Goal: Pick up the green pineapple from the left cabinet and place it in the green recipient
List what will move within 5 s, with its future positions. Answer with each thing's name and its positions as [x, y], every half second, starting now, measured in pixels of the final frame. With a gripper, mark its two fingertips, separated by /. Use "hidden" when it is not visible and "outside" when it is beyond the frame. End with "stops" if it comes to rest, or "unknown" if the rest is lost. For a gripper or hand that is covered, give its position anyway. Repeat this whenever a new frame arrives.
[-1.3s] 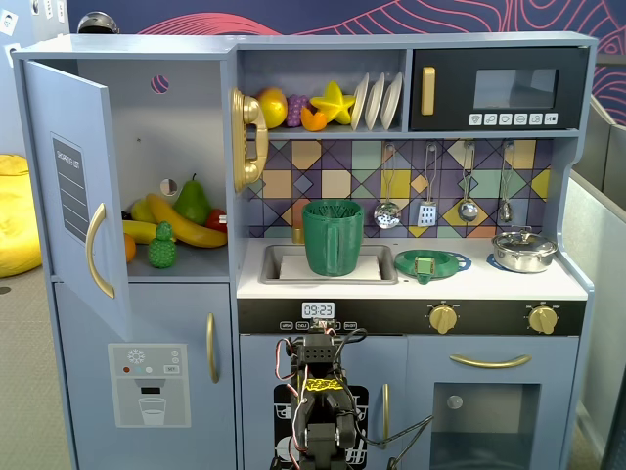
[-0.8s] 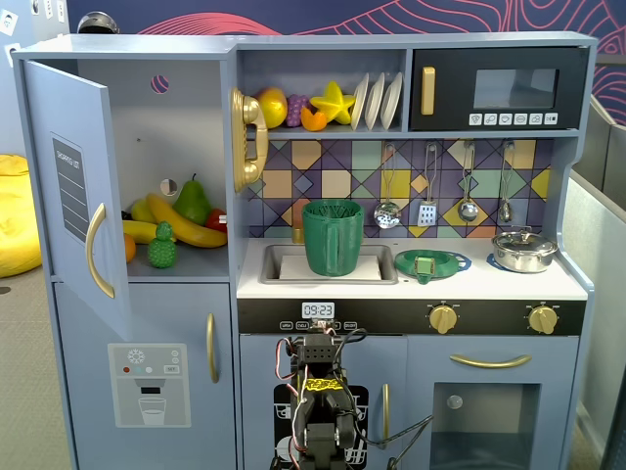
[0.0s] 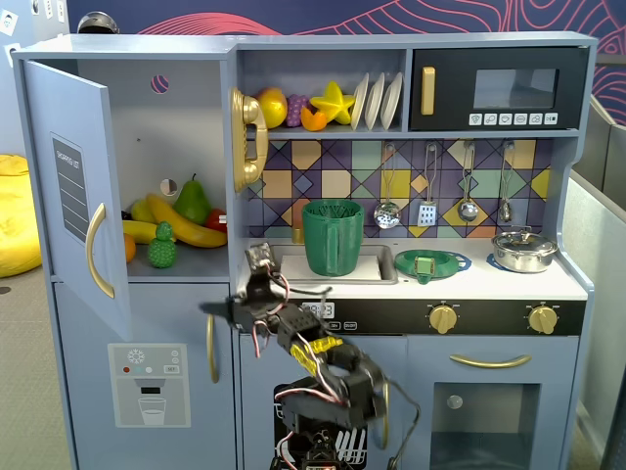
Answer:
green toy pineapple: [162, 246] [162, 246] [162, 246] [162, 246] [162, 246] [162, 246] [163, 244] [218, 209] hidden hidden hidden
gripper: [223, 281]/[246, 276] [200, 241]/[228, 231] [183, 238]/[211, 229] [182, 238]/[208, 231] [174, 232]/[199, 225] [164, 231]/[186, 224] [156, 233]/[165, 228] [206, 190]/[215, 183] [300, 139]/[311, 138] [328, 152]/[338, 152] [331, 168]/[348, 169]

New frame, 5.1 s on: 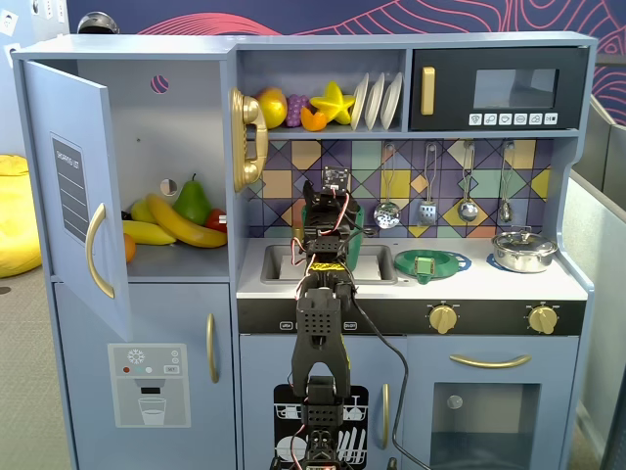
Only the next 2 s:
gripper: [331, 167]/[353, 169] [332, 163]/[355, 165] [327, 272]/[344, 273] [326, 368]/[327, 368] [324, 409]/[325, 409]

